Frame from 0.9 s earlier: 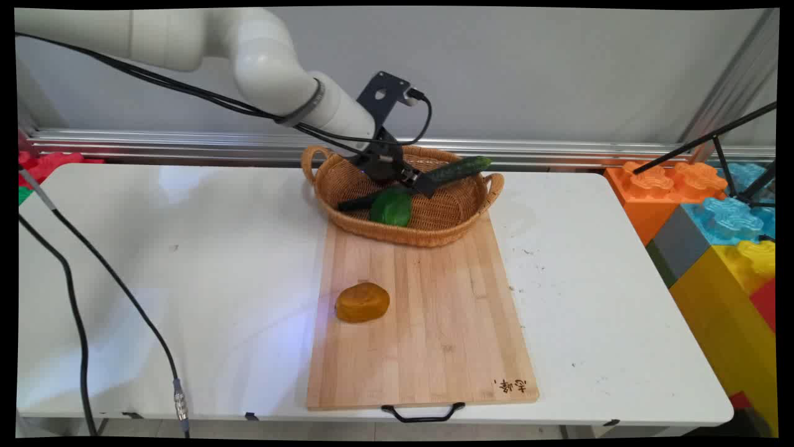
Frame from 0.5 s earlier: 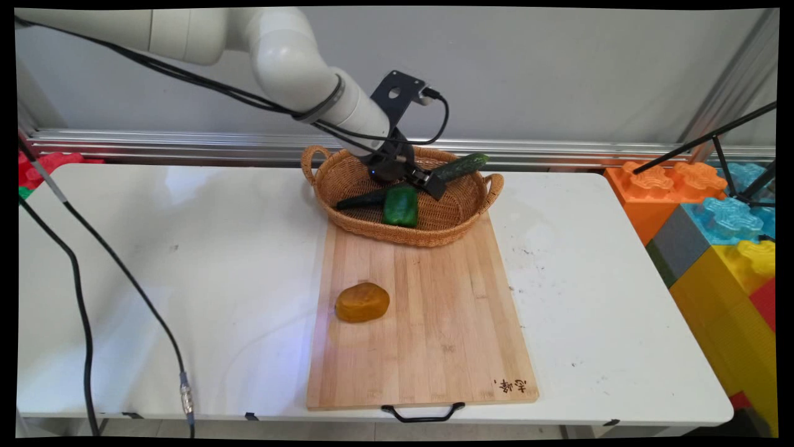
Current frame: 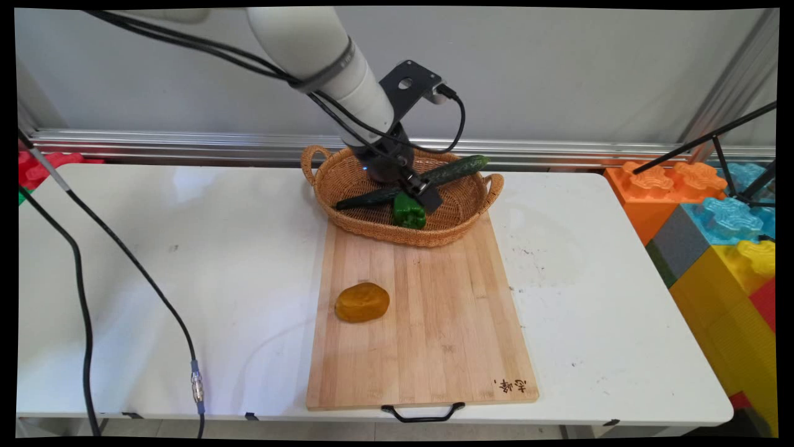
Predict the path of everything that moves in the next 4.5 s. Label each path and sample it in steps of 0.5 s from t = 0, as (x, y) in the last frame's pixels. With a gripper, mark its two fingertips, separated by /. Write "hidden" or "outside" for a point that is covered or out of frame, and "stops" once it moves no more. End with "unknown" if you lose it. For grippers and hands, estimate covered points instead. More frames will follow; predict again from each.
yellow-brown potato: (362, 302) (362, 302) (362, 302) (362, 302) (363, 300) (367, 287) (371, 274) (401, 244) (431, 213) (459, 184)
black robot gripper: (435, 206)/(407, 190) (384, 257)/(366, 225) (356, 299)/(348, 263) (347, 314)/(346, 279) (352, 318)/(352, 287) (359, 304)/(358, 275) (366, 289)/(363, 263) (400, 257)/(394, 234) (434, 225)/(424, 205) (466, 195)/(452, 178)

